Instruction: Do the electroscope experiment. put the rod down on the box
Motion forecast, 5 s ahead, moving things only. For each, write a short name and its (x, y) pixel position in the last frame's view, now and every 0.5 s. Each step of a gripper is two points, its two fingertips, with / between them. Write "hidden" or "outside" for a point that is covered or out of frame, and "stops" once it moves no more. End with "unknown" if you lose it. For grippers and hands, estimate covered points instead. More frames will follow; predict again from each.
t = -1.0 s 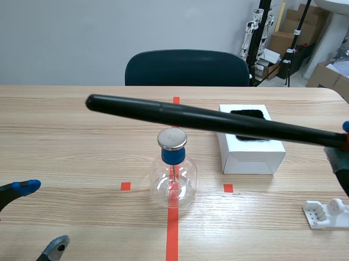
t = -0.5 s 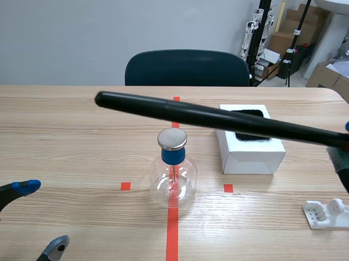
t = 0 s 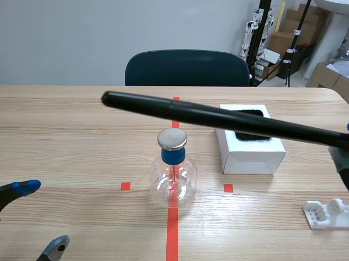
black rod with red band: (230, 121) hidden hidden hidden (325, 115) (324, 132) (317, 155) (315, 170) (316, 178) (316, 181) (315, 185)
robot's right gripper: (339, 144)/outside outside outside outside (333, 137)/(341, 135) (331, 150)/(338, 147) (315, 163)/(322, 161) (314, 177)/(321, 176) (313, 183)/(320, 183) (316, 186)/(323, 186) (303, 192)/(327, 191)

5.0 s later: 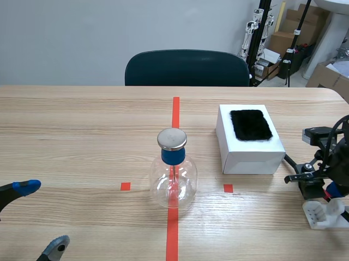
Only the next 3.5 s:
black rod with red band: (315, 185) (315, 178) stops
robot's right gripper: (303, 192)/(327, 191) (295, 185)/(338, 182) (291, 185)/(340, 181) stops

